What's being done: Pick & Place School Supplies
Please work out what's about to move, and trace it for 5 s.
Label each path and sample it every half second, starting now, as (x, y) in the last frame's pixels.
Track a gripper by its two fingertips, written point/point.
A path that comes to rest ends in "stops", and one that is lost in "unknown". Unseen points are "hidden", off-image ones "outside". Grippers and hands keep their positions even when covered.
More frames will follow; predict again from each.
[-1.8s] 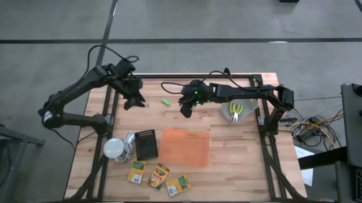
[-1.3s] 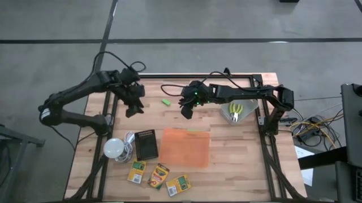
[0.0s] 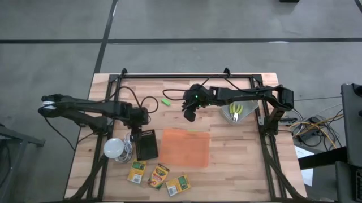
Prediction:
black mesh tray: (147, 145) (147, 145) (147, 146) (147, 142) (147, 135) (149, 125) stops
robot's left gripper: (143, 127)/(143, 132) (144, 128)/(145, 134) (145, 130)/(145, 134) (145, 131)/(145, 132) (145, 120)/(145, 121) (144, 112)/(144, 113) (143, 111)/(145, 113) (149, 98)/(151, 102) (144, 107)/(144, 112) (133, 128)/(132, 132) (141, 137)/(140, 141)

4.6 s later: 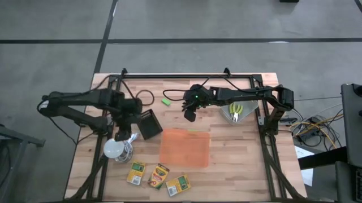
robot's left gripper: (131, 133)/(131, 137) (144, 137)/(144, 141) (140, 141)/(140, 144) (140, 146)/(140, 150) (140, 154)/(139, 157) (142, 159)/(141, 162) (143, 159)/(142, 162) (146, 158)/(144, 162) (146, 158)/(144, 164) (143, 161)/(141, 168) (143, 161)/(141, 167)

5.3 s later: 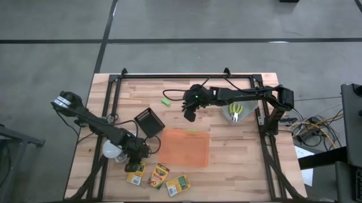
yellow crayon box with barcode: (136, 173) (139, 173) (143, 171) (148, 148) (149, 119) (150, 112) (149, 116) (148, 124) (147, 128) stops
robot's left gripper: (142, 163)/(141, 165) (143, 164)/(143, 164) (146, 161)/(146, 161) (147, 142)/(147, 142) (147, 116)/(147, 116) (149, 101)/(149, 101) (147, 109)/(147, 109) (144, 117)/(144, 117) (144, 118)/(145, 118) (144, 113)/(147, 115) (146, 112)/(147, 117)

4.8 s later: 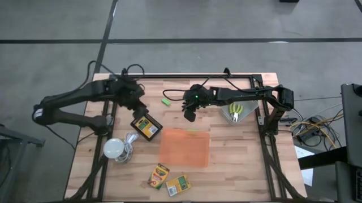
robot's left gripper: (146, 106)/(148, 110) (143, 126)/(143, 133) (139, 141)/(139, 149) (147, 150)/(147, 158) (155, 152)/(157, 159) (157, 158)/(159, 165) (159, 162)/(158, 170) (167, 160)/(168, 168) (173, 169)/(173, 173) (174, 179)/(174, 182) (172, 185)/(172, 189)

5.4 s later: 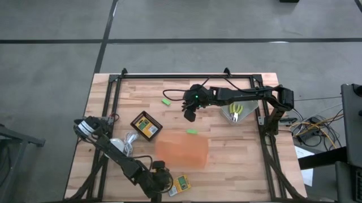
yellow crayon box with barcode: (178, 185) (177, 185) (177, 184) (176, 184) (163, 180) (152, 175) (152, 174) (152, 174) (152, 174) (152, 174) (144, 178)
orange plastic container: (182, 150) (183, 143) (183, 139) stops
robot's left gripper: (170, 184)/(170, 187) (170, 181)/(170, 185) (171, 181)/(171, 184) (171, 182)/(170, 186) (158, 179)/(158, 182) (142, 172)/(143, 175) (153, 169)/(154, 172) (162, 172)/(161, 176) (162, 167)/(163, 170) (154, 171)/(155, 174) (145, 176)/(146, 179)

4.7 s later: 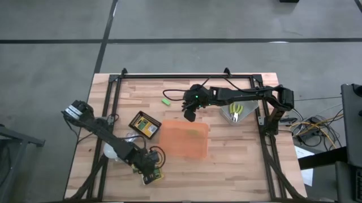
yellow crayon box with barcode: (152, 174) (138, 181) (134, 179) stops
white round lamp with cord: (118, 148) (118, 148) (118, 148) (118, 148) (118, 148) (118, 148) (118, 148) (118, 148) (111, 151) (115, 151) (116, 151)
robot's left gripper: (153, 172)/(153, 175) (138, 177)/(139, 179) (142, 176)/(142, 179) (157, 166)/(158, 169) (157, 167)/(158, 170) (164, 174)/(162, 178) (143, 168)/(145, 174) (135, 171)/(137, 176) (127, 176)/(130, 180) (132, 174)/(135, 178) (143, 167)/(145, 172)

